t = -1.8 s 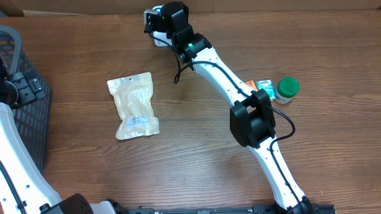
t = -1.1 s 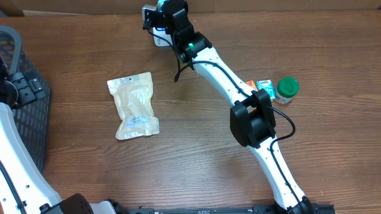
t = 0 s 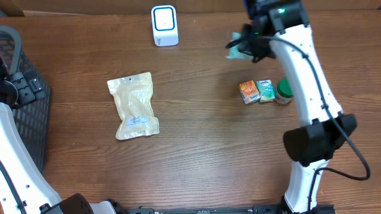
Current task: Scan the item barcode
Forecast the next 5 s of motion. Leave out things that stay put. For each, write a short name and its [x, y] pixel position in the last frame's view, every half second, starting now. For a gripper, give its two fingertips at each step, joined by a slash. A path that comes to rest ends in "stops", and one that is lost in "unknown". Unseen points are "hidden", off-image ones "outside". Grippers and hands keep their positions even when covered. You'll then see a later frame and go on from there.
teal wrapped packet: [242, 46] [257, 81] [256, 76] stops
robot's right gripper: [254, 57]/[254, 57] [260, 79]/[272, 84] [257, 60]/[275, 67] [218, 50]/[244, 54] [182, 64]/[207, 62] [148, 96]/[167, 91] [143, 112]/[163, 105] [139, 109]/[159, 102] [138, 106]/[154, 102] [139, 104]/[149, 102] [147, 106]/[147, 106]

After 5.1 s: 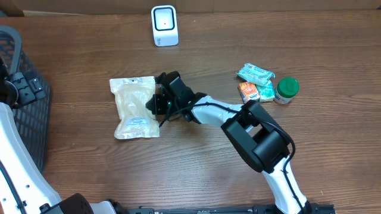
beige and brown snack pouch: [135, 108] [159, 108] [166, 109] [166, 109] [165, 110] [168, 111] [193, 108] [215, 109] [190, 119] stops
robot's right gripper: [150, 106]/[150, 106] [172, 106]/[172, 106] [183, 98]/[198, 99] [177, 101]/[191, 101] [165, 101]/[177, 102] [167, 106]/[168, 106] [197, 98]/[197, 98] [207, 99]/[210, 97] [160, 130]/[176, 119] [204, 92]/[222, 90] [216, 115]/[226, 114]

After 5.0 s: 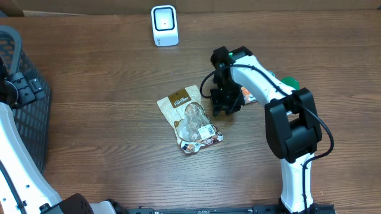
beige and brown snack pouch: [190, 119] [188, 119] [164, 107] [159, 103] [161, 107] [171, 128] [174, 136] [174, 141] stops
robot's left gripper: outside/[35, 90] outside/[35, 90] outside/[35, 90] outside/[35, 90] outside/[35, 90] outside/[35, 90] outside/[35, 90] outside/[35, 90] outside/[32, 92] [2, 97]/[41, 81] [73, 80]/[74, 80]
robot's right gripper: [216, 115]/[226, 114] [209, 125]/[221, 123] [166, 125]/[180, 121] [158, 91]/[174, 86] [161, 81]/[176, 76] [182, 112]/[197, 108] [187, 101]/[206, 97] [202, 86]/[221, 81] [230, 72]/[255, 67] [249, 67]/[282, 63] [254, 80]/[290, 76]

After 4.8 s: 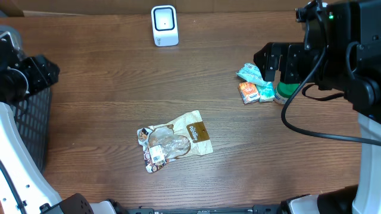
beige and brown snack pouch: [174, 141] [174, 141] [174, 141] [175, 140] [179, 136] [186, 130] [189, 128] [191, 125] stops
robot's left gripper: [41, 79]/[58, 69] [134, 100]/[135, 100] [174, 138]/[175, 138] [170, 160]/[170, 160] [160, 133]/[160, 133] [164, 119]/[164, 119] [168, 130]/[168, 130] [172, 119]/[172, 119] [171, 111]/[171, 111] [184, 115]/[185, 115] [175, 123]/[175, 123]
robot's right gripper: [259, 71]/[296, 67] [250, 84]/[284, 81] [249, 82]/[283, 80] [248, 81]/[283, 79] [248, 81]/[282, 79] [235, 80]/[265, 78] [220, 87]/[245, 87] [215, 93]/[240, 92] [211, 92]/[236, 91] [210, 92]/[235, 93] [208, 107]/[229, 110]

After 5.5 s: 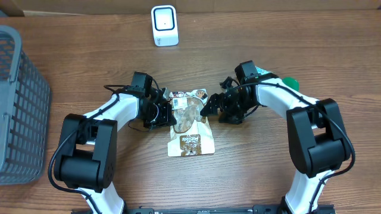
beige and brown snack pouch: [190, 123] [189, 123] [191, 123] [194, 116] [196, 107] [202, 103] [208, 73] hidden [183, 8] [183, 12] [183, 12]
robot's left gripper: [175, 123]/[175, 123] [175, 123]/[175, 122] [174, 122]/[174, 122] [146, 92]/[146, 92] [95, 92]/[113, 85] [81, 95]/[110, 86] stops
robot's right gripper: [202, 114]/[217, 119] [191, 119]/[199, 122] [193, 121]/[193, 121] [201, 111]/[201, 111] [205, 112]/[205, 112] [211, 109]/[211, 109] [215, 70]/[215, 70] [212, 21]/[212, 21] [183, 6]/[183, 6] [186, 15]/[186, 15] [186, 15]/[186, 15]

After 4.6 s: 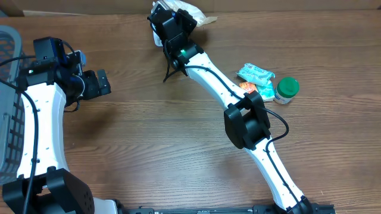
beige and brown snack pouch: [183, 12] [183, 12] [202, 10] [247, 33] [253, 71] [249, 88] [246, 98] [256, 99] [254, 114] stops
robot's right gripper: [186, 15]/[186, 15] [185, 14]/[185, 14] [189, 15]/[189, 15] [259, 42]/[259, 42] [255, 76]/[255, 76] [245, 96]/[245, 96] [244, 97]/[244, 97] [255, 95]/[257, 95] [257, 87]/[277, 89] [258, 66]/[292, 70] [287, 95]/[327, 93]

